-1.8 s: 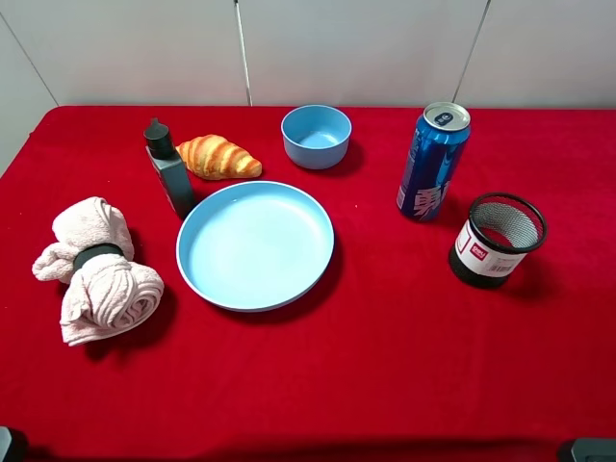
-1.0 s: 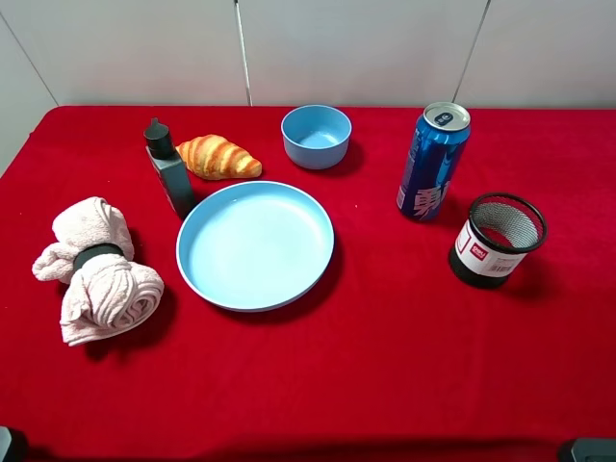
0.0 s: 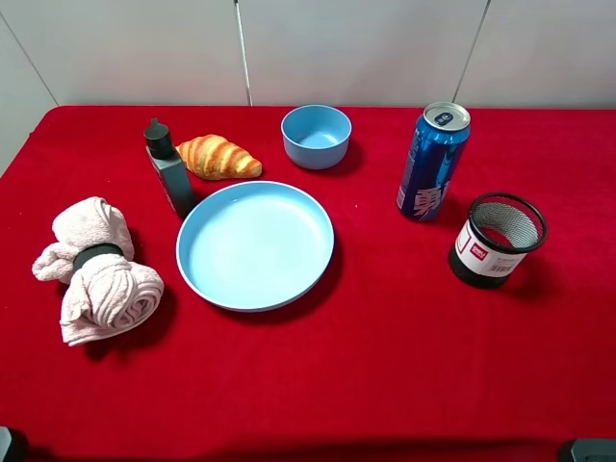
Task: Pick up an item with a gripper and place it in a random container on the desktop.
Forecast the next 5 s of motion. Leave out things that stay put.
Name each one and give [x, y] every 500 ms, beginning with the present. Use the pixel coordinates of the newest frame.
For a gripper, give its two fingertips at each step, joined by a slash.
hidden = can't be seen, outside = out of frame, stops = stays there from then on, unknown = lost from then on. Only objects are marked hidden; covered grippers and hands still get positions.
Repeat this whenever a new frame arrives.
black robot gripper: outside outside [580, 85]/[614, 53] [554, 80]/[614, 47] [511, 96]/[571, 64] [468, 113]/[527, 80] [425, 130]/[483, 97] [421, 145]/[476, 114] [416, 159]/[470, 131] [411, 171]/[464, 144] [422, 171]/[462, 151]

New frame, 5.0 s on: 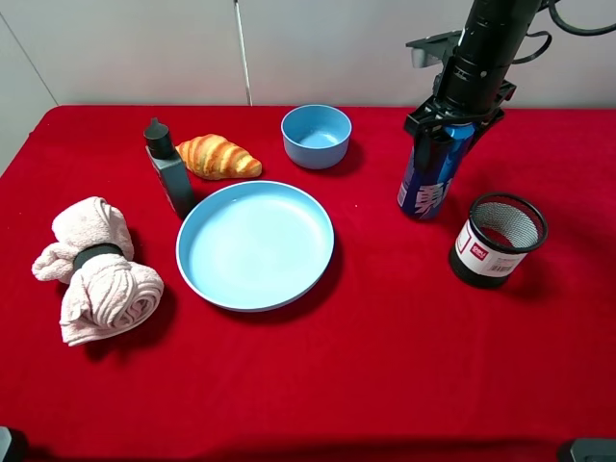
blue soda can: [436, 159] [436, 159] [442, 148] [451, 131] [469, 101] [492, 71] [518, 62] [538, 82] [556, 104] [560, 131] [565, 141]
black robot gripper: [422, 171]/[462, 151] [422, 171]/[462, 151] [427, 160]/[470, 140] [435, 142]/[482, 122] [449, 112]/[501, 94] [469, 80]/[527, 65] [492, 71]/[557, 55] [512, 90]/[580, 75] [527, 114]/[599, 95] [529, 139]/[601, 120] [533, 148]/[605, 129]

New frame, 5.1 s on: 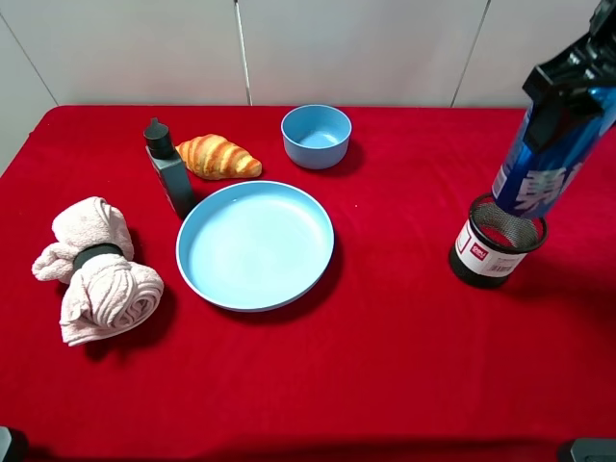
blue soda can: [566, 142] [556, 167] [544, 184] [537, 187] [527, 200] [516, 218] stops
black robot gripper: [534, 149]/[606, 130] [528, 177]/[596, 157] [519, 195]/[584, 175] [514, 195]/[575, 177] [507, 207]/[563, 189] [499, 226]/[551, 208] [495, 226]/[555, 204] [490, 226]/[560, 201] [497, 218]/[574, 191] [508, 209]/[590, 179] [537, 183]/[614, 152]

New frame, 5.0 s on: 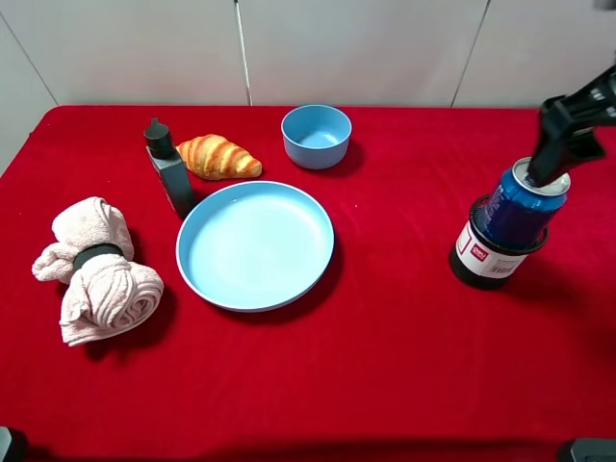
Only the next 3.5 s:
black robot gripper: [537, 183]/[614, 152] [607, 141]/[614, 109] outside outside outside outside outside outside

